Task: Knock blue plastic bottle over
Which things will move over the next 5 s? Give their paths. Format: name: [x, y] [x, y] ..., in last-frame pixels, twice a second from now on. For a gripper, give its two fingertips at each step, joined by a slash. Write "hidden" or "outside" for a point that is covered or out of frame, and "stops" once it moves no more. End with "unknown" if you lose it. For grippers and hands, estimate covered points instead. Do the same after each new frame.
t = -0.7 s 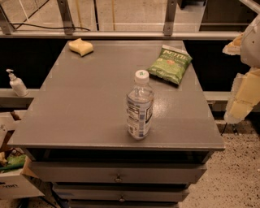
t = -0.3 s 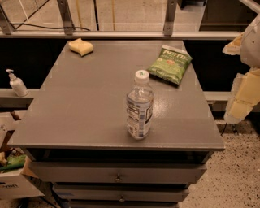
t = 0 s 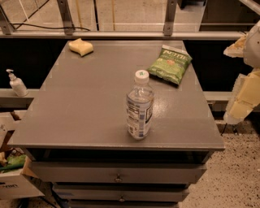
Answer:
clear plastic bottle with blue label: [140, 107] [140, 107] [140, 107] [140, 107] [140, 107] [140, 107] [140, 107] [129, 108] [108, 115] [96, 120] [99, 122]
robot gripper: [229, 121]/[225, 52] [221, 131]/[222, 70] [206, 133]/[211, 79] [187, 133]/[196, 84] [168, 132]/[181, 89] [150, 135]/[167, 88] [132, 138]/[154, 87] [115, 122]/[133, 87] [113, 108]/[120, 93] [115, 102]/[115, 97] [114, 102]/[114, 97]

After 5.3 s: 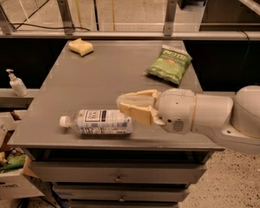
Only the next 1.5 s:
robot gripper: [119, 104]/[119, 100] [139, 106]/[140, 103] [164, 106]/[165, 103] [177, 129]/[186, 90]

